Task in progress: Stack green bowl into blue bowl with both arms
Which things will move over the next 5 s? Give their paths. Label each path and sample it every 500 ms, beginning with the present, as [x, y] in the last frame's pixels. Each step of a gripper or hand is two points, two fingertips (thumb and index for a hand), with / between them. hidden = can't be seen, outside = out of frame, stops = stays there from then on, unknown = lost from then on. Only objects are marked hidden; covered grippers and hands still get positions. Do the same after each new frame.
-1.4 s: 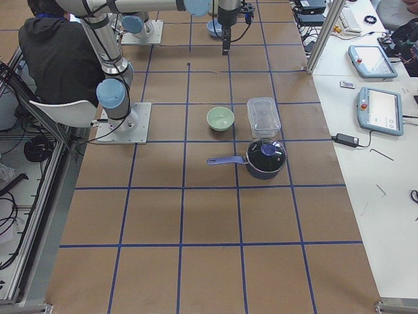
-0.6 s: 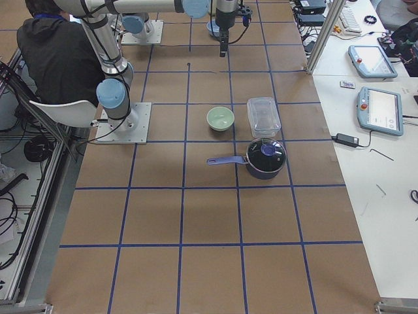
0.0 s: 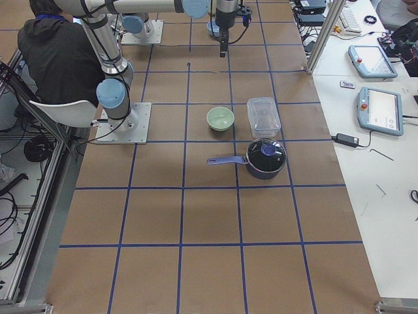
blue bowl: [217, 29] [217, 29] [217, 29] [217, 29] [217, 29] [218, 30] [218, 31] [218, 33] [220, 43] [220, 52] [219, 59]
robot's left gripper: outside outside outside outside [217, 3]/[219, 11] [212, 16]/[214, 24] [214, 23]/[215, 27] [216, 27]/[216, 27] [216, 36]/[216, 37] [215, 48]/[216, 48] [212, 56]/[213, 56]
robot's right gripper: [222, 43]/[222, 57] [222, 44]/[222, 57] [222, 44]/[222, 57] [222, 44]/[222, 57] [225, 50]/[225, 64] [230, 70]/[228, 85] [232, 94]/[230, 110] [229, 112]/[228, 127] [227, 118]/[226, 132] [226, 122]/[225, 137] [226, 123]/[225, 136]

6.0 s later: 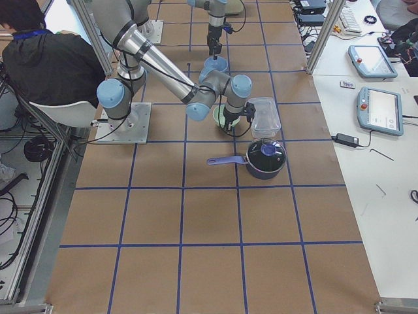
green bowl: [226, 116] [228, 99] [231, 81] [232, 66] [223, 63] [218, 62] stops
human hand: outside outside outside outside outside outside [22, 69]/[10, 63] outside outside outside [3, 88]/[0, 91]
robot's left gripper: [211, 54]/[215, 58] [220, 17]/[223, 25] outside outside stops
robot's right gripper: [226, 128]/[226, 128] [232, 118]/[231, 119] [236, 96]/[235, 96] [229, 73]/[229, 73] [219, 67]/[219, 68] [216, 69]/[216, 69] [215, 69]/[215, 69] [218, 65]/[217, 71] [228, 57]/[227, 70] [236, 51]/[234, 64] [230, 43]/[228, 55]

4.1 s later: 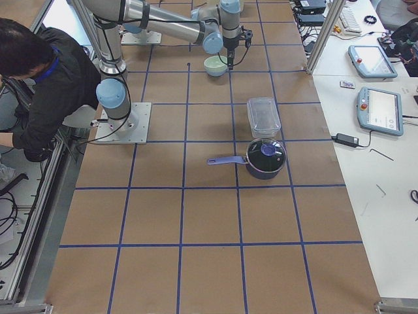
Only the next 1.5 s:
robot's right gripper: [232, 56]/[231, 69] [235, 49]/[233, 62] [228, 40]/[226, 53] [226, 38]/[226, 51]

